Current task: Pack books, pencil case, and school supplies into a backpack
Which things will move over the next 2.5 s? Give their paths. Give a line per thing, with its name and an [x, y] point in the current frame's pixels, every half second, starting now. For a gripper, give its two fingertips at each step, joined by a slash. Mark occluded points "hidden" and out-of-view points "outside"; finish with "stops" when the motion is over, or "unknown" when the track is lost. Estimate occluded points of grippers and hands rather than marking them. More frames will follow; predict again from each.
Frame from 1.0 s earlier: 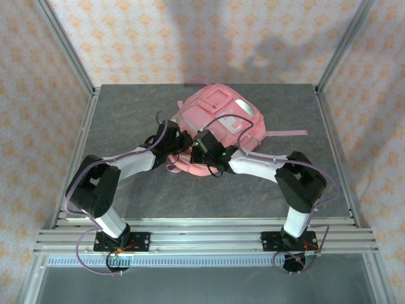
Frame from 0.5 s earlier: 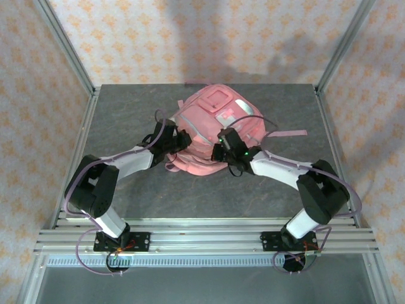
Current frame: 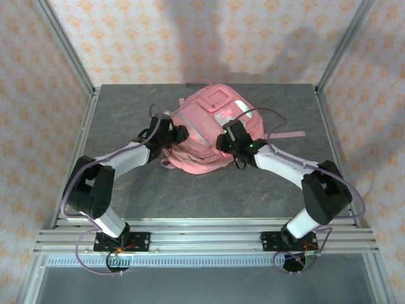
robot's left gripper: [185, 133]/[191, 131] [160, 111]/[180, 106] [121, 119]/[145, 112] [111, 152]/[134, 145] [115, 146]/[138, 141] [113, 141]/[136, 136]
robot's right gripper: [218, 144]/[227, 143] [217, 119]/[238, 119] [265, 113]/[288, 122] [286, 142]/[308, 153] [286, 144]/[309, 152] [276, 139]/[299, 142]

